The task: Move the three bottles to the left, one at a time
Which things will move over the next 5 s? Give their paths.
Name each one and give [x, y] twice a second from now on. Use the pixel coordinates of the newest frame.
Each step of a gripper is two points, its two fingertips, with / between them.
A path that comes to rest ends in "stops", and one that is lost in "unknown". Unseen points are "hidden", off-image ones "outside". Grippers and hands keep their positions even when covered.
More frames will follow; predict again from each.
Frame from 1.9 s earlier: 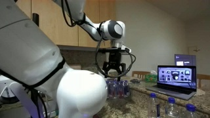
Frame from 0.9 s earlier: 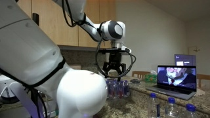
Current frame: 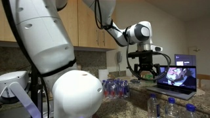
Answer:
clear water bottle with blue cap: [154, 108] [154, 108] [154, 108] [154, 108] [154, 108] [153, 108] [152, 107] [149, 103] [134, 89] [124, 87] [122, 91]
gripper: [154, 82]/[140, 80] [155, 82]/[141, 80] [157, 85]/[143, 83] [157, 94]/[143, 91] [156, 97]/[143, 94] [156, 99]/[146, 96] [154, 100]/[149, 98] [150, 95]/[146, 94] [135, 79]/[131, 79] [124, 79]/[121, 79] [124, 86]/[121, 85]

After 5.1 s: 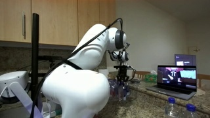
clear water bottle with blue cap: [172, 112] [172, 112] [172, 112] [172, 112] [172, 112] [172, 112] [172, 112] [172, 112] [166, 107] [157, 100] [141, 88]
gripper: [123, 86]/[121, 86] [125, 85]/[119, 84] [130, 74]/[122, 74] [146, 67]/[136, 67] [172, 77]/[159, 76] [176, 96]/[161, 92] [176, 103]/[162, 97] [177, 106]/[164, 100] [173, 105]/[166, 103] [162, 96]/[157, 95] [139, 75]/[135, 75]

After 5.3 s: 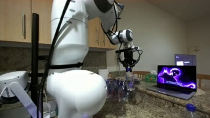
clear water bottle with blue cap: [130, 80] [129, 85] [128, 89] [129, 90] [129, 92] [129, 92] stops
gripper: [131, 72]/[128, 72] [129, 78]/[126, 78] [129, 82]/[126, 82] [130, 82]/[127, 82] [131, 85]/[128, 85] [130, 85]/[128, 85] [130, 86]/[128, 86] [130, 87]/[128, 86] [132, 86]/[126, 85] [135, 75]/[127, 74] [142, 68]/[134, 67]

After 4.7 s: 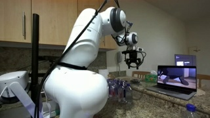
clear water bottle with blue cap: [191, 117] [191, 117] [191, 117] [191, 117] [191, 117] [191, 117] [191, 117] [191, 117] [189, 116] [183, 112] [177, 108]
gripper: [137, 69]/[129, 69] [150, 69]/[141, 68] [178, 78]/[165, 76] [186, 97]/[173, 90] [189, 101]/[174, 94] [206, 93]/[181, 90] [205, 104]/[181, 101] [197, 108]/[176, 104] [193, 108]/[176, 104] [187, 108]/[179, 106] [184, 104]/[176, 103]

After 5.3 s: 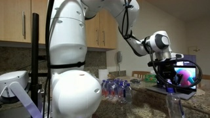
clear water bottle with blue cap: [174, 106] [154, 87] [144, 83] [141, 85] [138, 88] [137, 90] [137, 91] [137, 92] [137, 93] stops
gripper: [175, 93]/[169, 92] [152, 74]/[147, 74] [145, 74]/[141, 74] [141, 75]/[137, 76] [139, 79]/[136, 79] [138, 81]/[135, 81] [139, 83]/[135, 83] [138, 83]/[135, 83] [138, 85]/[135, 84] [139, 86]/[135, 85] [141, 85]/[133, 84]

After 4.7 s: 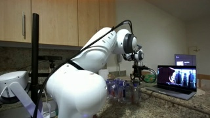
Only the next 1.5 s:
gripper: [139, 85]/[134, 85] [141, 84]/[132, 83] [141, 75]/[132, 74] [141, 70]/[132, 70]

